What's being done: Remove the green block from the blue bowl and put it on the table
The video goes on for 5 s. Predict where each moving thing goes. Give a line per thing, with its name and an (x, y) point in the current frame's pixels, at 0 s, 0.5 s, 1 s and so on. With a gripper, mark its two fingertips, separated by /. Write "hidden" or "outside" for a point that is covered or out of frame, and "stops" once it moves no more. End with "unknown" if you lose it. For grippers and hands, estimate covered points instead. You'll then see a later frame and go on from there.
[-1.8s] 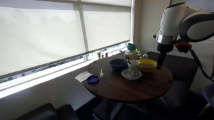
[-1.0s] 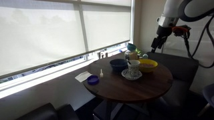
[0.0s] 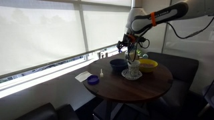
green cylindrical block: hidden hidden hidden hidden hidden (117, 66) (115, 65) (115, 56) (126, 50) (137, 46) (147, 51)
gripper: (128, 52)/(120, 52) (125, 55)/(117, 56) (122, 62)/(114, 62) (122, 66)/(114, 68) (123, 66)/(116, 69) (120, 64)/(114, 66) (118, 67)/(115, 68) (114, 56)/(112, 56) (125, 47)/(122, 48) (140, 45)/(136, 45) (148, 50)/(143, 50)

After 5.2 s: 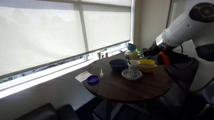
green cylindrical block: (149, 56) (151, 65) (151, 64) (149, 62) (140, 72) (143, 71) (151, 77) (143, 83) (142, 84) (142, 85) (143, 88)
gripper: (149, 55)/(144, 55) (153, 66)/(148, 66) (153, 65)/(148, 66) (151, 63)/(146, 64) (141, 72)/(137, 74) (145, 71)/(140, 72) (152, 77)/(146, 78) (144, 85)/(138, 85) (144, 85)/(139, 85) (144, 86)/(139, 87) (145, 88)/(136, 89)

